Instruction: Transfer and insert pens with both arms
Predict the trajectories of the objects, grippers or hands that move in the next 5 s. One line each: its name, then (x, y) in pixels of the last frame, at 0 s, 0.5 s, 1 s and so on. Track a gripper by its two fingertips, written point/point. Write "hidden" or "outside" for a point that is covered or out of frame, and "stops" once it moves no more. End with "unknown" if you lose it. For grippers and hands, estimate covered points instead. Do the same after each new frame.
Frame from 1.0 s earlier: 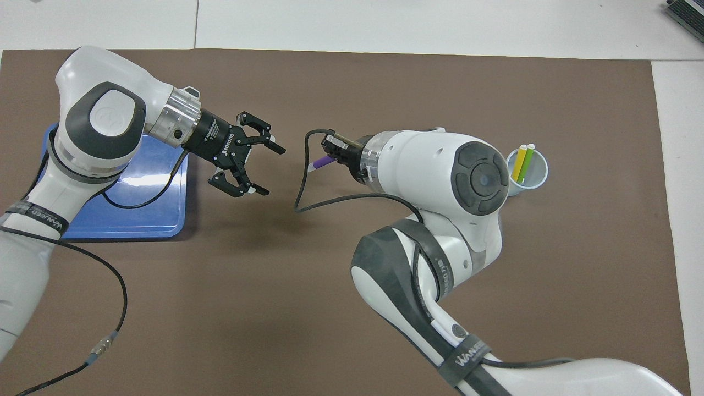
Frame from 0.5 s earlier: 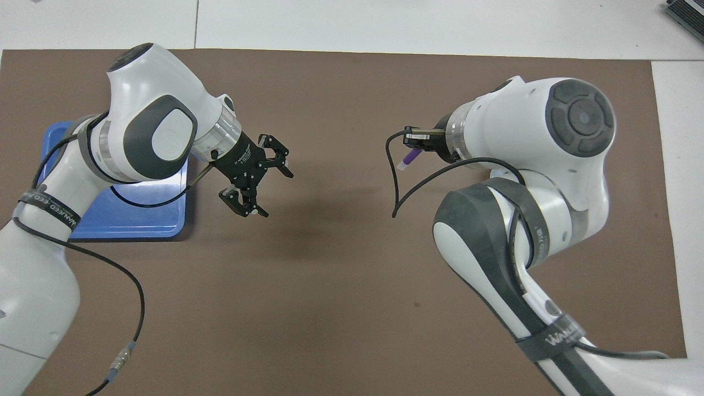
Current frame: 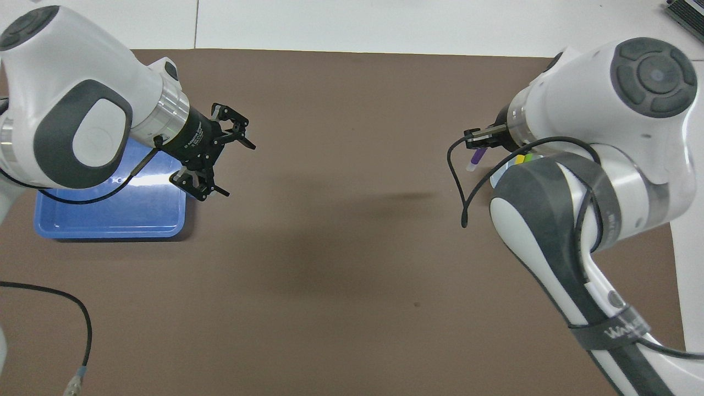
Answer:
purple pen: (479, 155) (534, 158) (542, 161) (533, 165) (523, 166) (515, 171) stops
robot's left gripper: (249, 147)/(225, 190) (173, 136)/(129, 160) (132, 134)/(84, 141) (112, 127)/(60, 134) (110, 132)/(53, 137) (105, 136)/(48, 142) stops
robot's right gripper: (490, 141)/(481, 142) (555, 145)/(546, 147) (553, 144)/(544, 147) (550, 151)/(541, 154) (566, 146)/(530, 158) (584, 136)/(535, 150) (613, 145)/(557, 153) (651, 149)/(588, 155) (664, 164)/(603, 165) (656, 177)/(595, 179) (654, 178)/(594, 179)

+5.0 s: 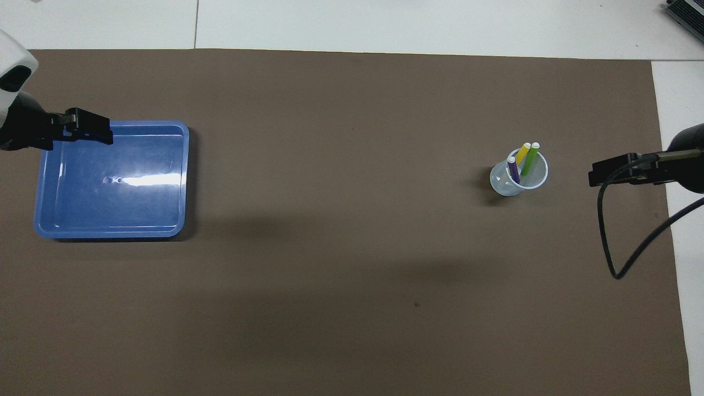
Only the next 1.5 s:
robot's left gripper: (106, 136)/(49, 142) (96, 137)/(39, 144) (93, 137)/(35, 145) (104, 138)/(46, 144)
robot's right gripper: (654, 178)/(594, 179) (653, 177)/(593, 179) (634, 177)/(574, 182) (647, 176)/(587, 180)

